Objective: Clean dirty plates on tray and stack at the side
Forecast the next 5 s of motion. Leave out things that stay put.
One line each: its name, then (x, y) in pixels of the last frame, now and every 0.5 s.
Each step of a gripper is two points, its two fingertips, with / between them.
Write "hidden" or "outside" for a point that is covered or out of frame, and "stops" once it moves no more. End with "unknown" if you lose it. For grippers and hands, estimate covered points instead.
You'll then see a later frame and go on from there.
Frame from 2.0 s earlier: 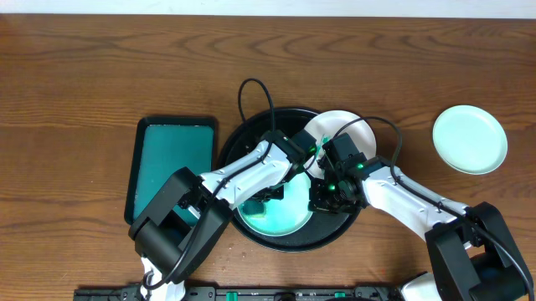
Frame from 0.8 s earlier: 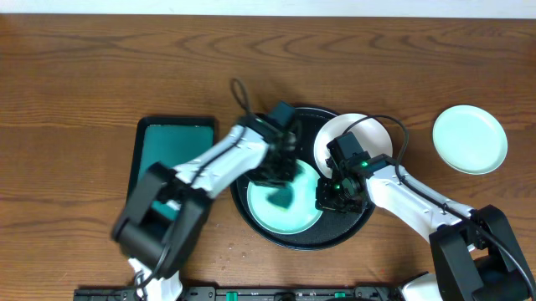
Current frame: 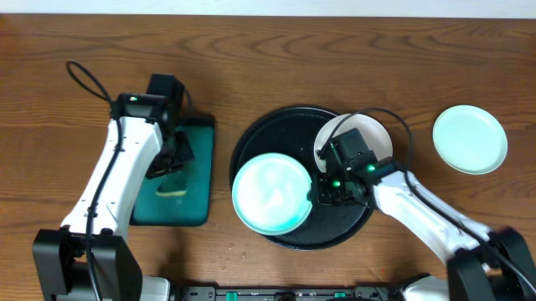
mint green plate: (273, 193) (301, 197) (314, 199) (295, 158) (304, 138) (308, 124) (310, 114) (312, 105) (309, 100) (302, 97) (283, 136)
robot's right gripper: (308, 195)/(308, 195) (356, 199)/(356, 199) (344, 211)/(344, 211) (345, 148)/(345, 148) (346, 120)/(346, 120) (330, 114)/(330, 114) (317, 101)/(317, 101) (315, 89)/(315, 89) (312, 84)/(312, 84) (309, 81)/(309, 81) (313, 104)/(313, 104)

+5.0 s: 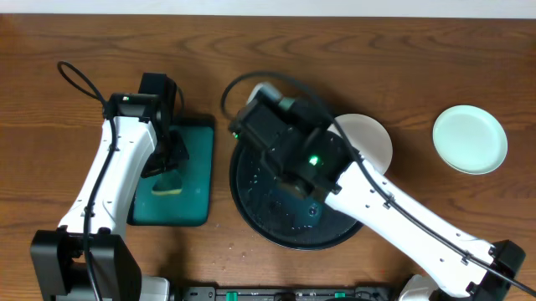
mint green plate: (283, 136) (277, 140) (331, 122) (444, 132) (493, 134) (487, 133) (473, 134) (470, 138) stops
robot's right gripper: (313, 104)/(313, 104) (297, 116)/(297, 116) (384, 95)/(384, 95) (505, 144)/(505, 144) (520, 169)/(520, 169) (501, 161)/(501, 161) (479, 165)/(479, 165) (490, 171)/(490, 171) (488, 148)/(492, 165) (453, 72)/(479, 89) (372, 122)/(401, 126)

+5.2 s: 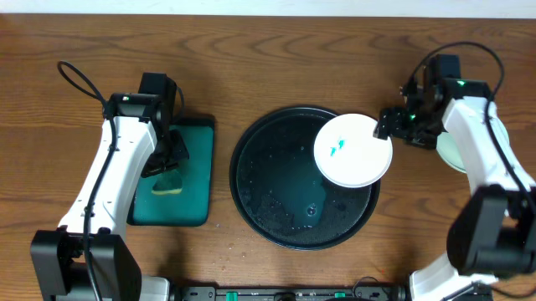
white plate: (353, 150) (351, 150) (330, 153) (306, 159) (299, 163) (299, 163) (295, 166) (287, 170) (281, 173) (279, 175) (278, 176)
green and yellow sponge: (168, 177) (168, 176) (170, 172) (173, 172) (181, 184) (190, 181) (214, 176) (244, 176) (268, 176) (263, 173) (258, 170)
robot's left gripper: (163, 168)/(165, 167) (163, 167)/(165, 166) (163, 166)/(165, 166) (168, 163)/(170, 162) (178, 182)/(180, 181) (190, 181)/(192, 180) (205, 160)/(206, 159) (271, 170)/(272, 170) (266, 174)/(267, 174) (304, 171)/(306, 170) (263, 159)/(264, 158)
robot's right gripper: (376, 136)/(406, 144) (376, 138)/(389, 143) (378, 146)/(378, 146) (338, 160)/(338, 160) (333, 167)/(333, 167) (333, 168)/(333, 168) (332, 167)/(332, 167) (325, 169)/(325, 169) (314, 174)/(314, 174) stops

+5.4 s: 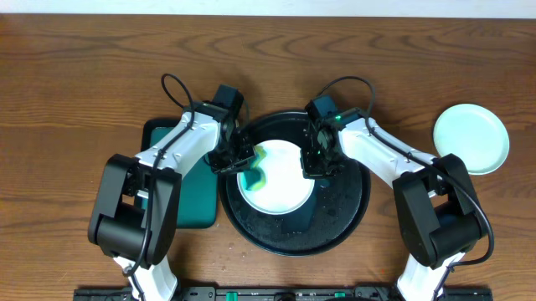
white plate: (276, 177) (277, 182) (276, 182) (276, 181) (274, 181) (273, 181) (273, 181) (275, 181) (284, 178) (291, 173) (289, 161)
green and yellow sponge: (255, 168) (282, 197) (301, 183) (273, 163) (244, 160) (208, 157) (170, 170) (171, 177) (170, 174) stops
robot's left gripper: (243, 171)/(245, 171) (284, 200)/(285, 199) (299, 179)/(301, 178) (264, 160)/(265, 160) (238, 165)/(240, 165) (195, 150)/(197, 149) (165, 166)/(166, 165) (155, 173)/(180, 163) (134, 160)/(168, 145) (126, 174)/(161, 157) (127, 176)/(162, 159)
robot's right gripper: (311, 177)/(311, 177) (310, 178)/(310, 178) (311, 180)/(311, 180) (311, 183)/(311, 183) (310, 183)/(310, 183) (310, 183)/(310, 183) (309, 183)/(309, 183) (309, 183)/(309, 183) (310, 182)/(310, 182) (342, 182)/(342, 182) (330, 184)/(330, 184)

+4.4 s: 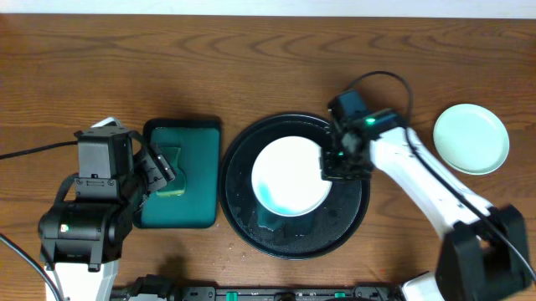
white plate: (291, 176) (290, 164) (292, 155) (312, 157) (326, 151) (343, 133) (346, 127) (344, 123) (351, 117) (363, 110) (375, 104)
robot's right gripper: (330, 177)/(330, 177) (338, 194)/(338, 194) (334, 151)/(334, 151) (352, 150)/(352, 150) (364, 140)/(364, 140) (370, 122)/(370, 122) (361, 115)/(361, 115) (349, 107)/(349, 107) (348, 100)/(348, 100) (329, 116)/(329, 116) (359, 118)/(359, 118)

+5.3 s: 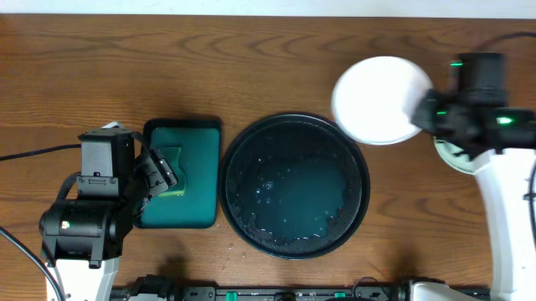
white plate: (382, 100) (461, 153) (478, 155) (474, 144) (471, 137) stops
robot's left gripper: (127, 178)/(163, 161) (127, 178)/(163, 161) (127, 178)/(163, 161) (127, 178)/(163, 161) (127, 177)/(163, 160) (125, 164)/(162, 148) (63, 214)/(111, 200) (42, 278)/(93, 270) (47, 280)/(97, 271) (46, 281)/(101, 273) (79, 174)/(138, 178)
robot's right gripper: (429, 116)/(429, 116) (504, 180)/(504, 180) (507, 191)/(507, 191) (481, 153)/(487, 165) (423, 111)/(441, 118) (349, 137)/(390, 123) stops

